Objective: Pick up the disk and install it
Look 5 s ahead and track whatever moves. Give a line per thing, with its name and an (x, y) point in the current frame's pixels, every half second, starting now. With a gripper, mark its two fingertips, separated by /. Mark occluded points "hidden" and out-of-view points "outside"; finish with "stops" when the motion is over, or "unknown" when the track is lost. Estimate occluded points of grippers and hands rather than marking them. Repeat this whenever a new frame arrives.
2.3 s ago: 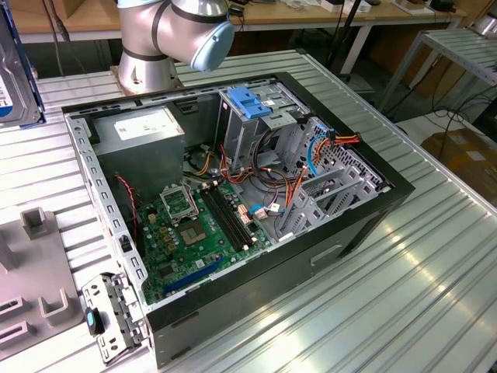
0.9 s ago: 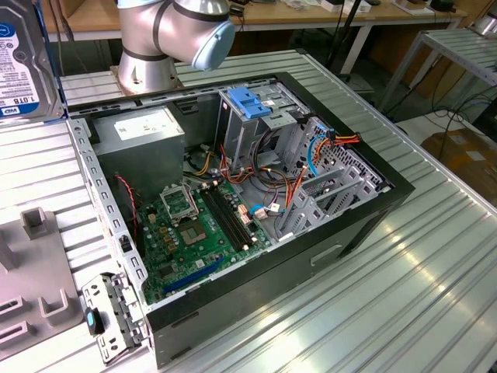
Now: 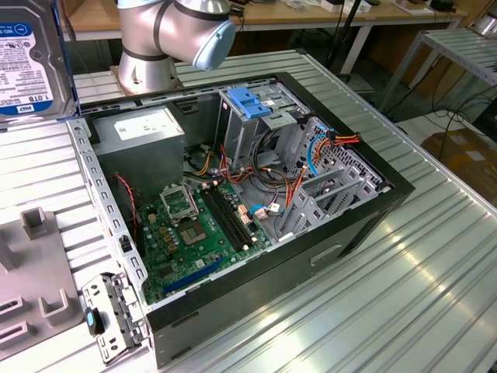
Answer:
hard disk in blue caddy: (16, 64) (22, 63) (28, 61) (34, 60) (41, 59) (48, 58) (56, 57) (64, 56) (70, 57) (74, 58) (79, 60)
gripper: outside outside outside outside outside outside/(1, 38) (7, 24)/(11, 37) (19, 23)/(24, 36) (26, 23)/(31, 37) (30, 25)/(35, 39) (35, 27)/(41, 41)

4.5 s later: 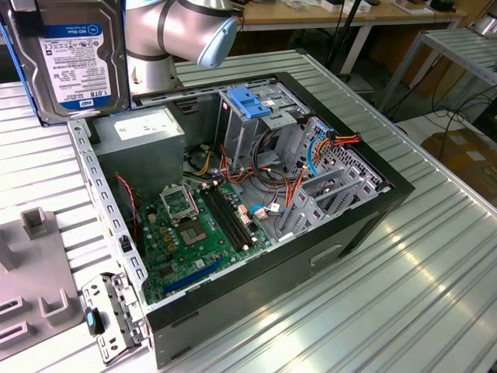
hard disk in blue caddy: (74, 58) (79, 60) (84, 61) (90, 61) (97, 61) (103, 61) (115, 60) (128, 59) (140, 61) (149, 63) (157, 68)
gripper: (30, 25)/(35, 39) (35, 27)/(41, 41) (40, 29)/(46, 42) (44, 31)/(50, 45) (54, 31)/(60, 44) (65, 30)/(72, 43) (78, 29)/(85, 42) (92, 28)/(100, 41) (107, 27)/(116, 40) (117, 32)/(126, 45) (122, 36)/(131, 49)

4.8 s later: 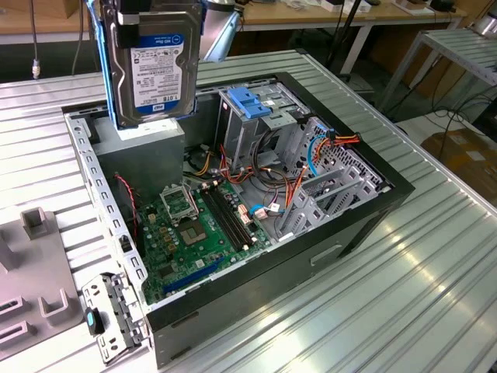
hard disk in blue caddy: (152, 65) (164, 72) (169, 75) (169, 75) (170, 77) (172, 79) (174, 81) (179, 81) (186, 82) (193, 83) (201, 83)
gripper: (120, 34)/(129, 47) (129, 40)/(139, 53) (139, 44)/(149, 58) (140, 45)/(149, 58) (141, 46)/(150, 60) (142, 48)/(152, 62) (144, 50)/(154, 64) (148, 51)/(158, 65) (159, 51)/(170, 65) (169, 51)/(179, 65) (175, 52)/(186, 66)

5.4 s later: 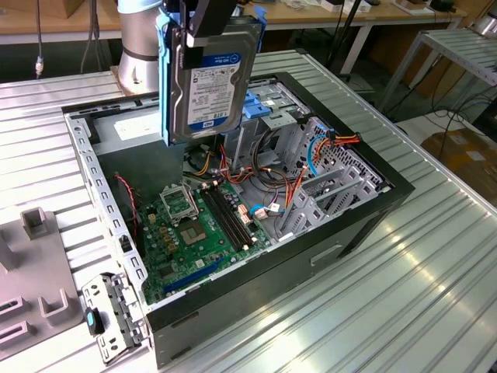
hard disk in blue caddy: (207, 84) (212, 87) (217, 91) (222, 94) (227, 95) (231, 96) (234, 97) (237, 98) (243, 105) (246, 107) (247, 107)
gripper: (181, 53)/(192, 67) (187, 56)/(198, 70) (192, 61)/(204, 75) (198, 63)/(210, 78) (203, 65)/(215, 79) (208, 65)/(220, 79) (210, 66)/(222, 80) (212, 68)/(225, 83) (219, 75)/(232, 90) (221, 78)/(234, 93) (222, 78)/(235, 93)

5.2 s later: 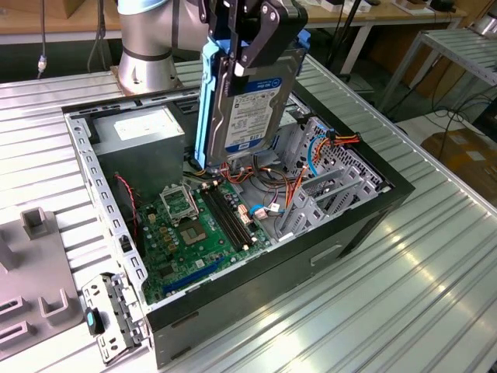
hard disk in blue caddy: (248, 107) (257, 105) (266, 104) (273, 104) (276, 106) (287, 117) (300, 123) (313, 121) (322, 121) (330, 122) (338, 125)
gripper: (224, 78)/(237, 93) (232, 76)/(246, 91) (242, 75)/(255, 89) (251, 74)/(264, 88) (254, 75)/(268, 89) (264, 86)/(278, 101) (275, 94)/(290, 109) (289, 92)/(304, 107) (304, 90)/(319, 104) (310, 94)/(326, 108) (318, 100)/(334, 114)

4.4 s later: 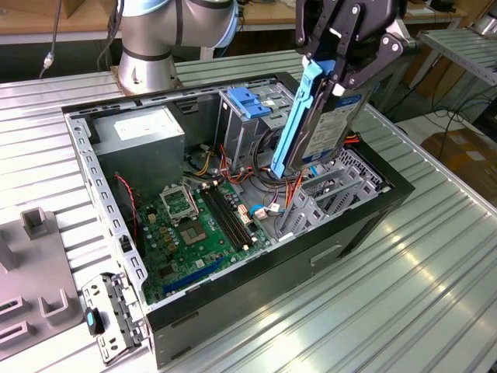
hard disk in blue caddy: (328, 122) (336, 124) (344, 127) (352, 129) (356, 133) (356, 137) (356, 142) (355, 145) (354, 146) stops
gripper: (309, 92)/(325, 107) (317, 99)/(332, 113) (325, 101)/(341, 116) (336, 101)/(352, 115) (343, 104)/(359, 117) (346, 110)/(361, 123) (345, 116)/(360, 130) (344, 119)/(358, 132) (343, 121)/(357, 134) (341, 124)/(355, 137) (340, 126)/(354, 139)

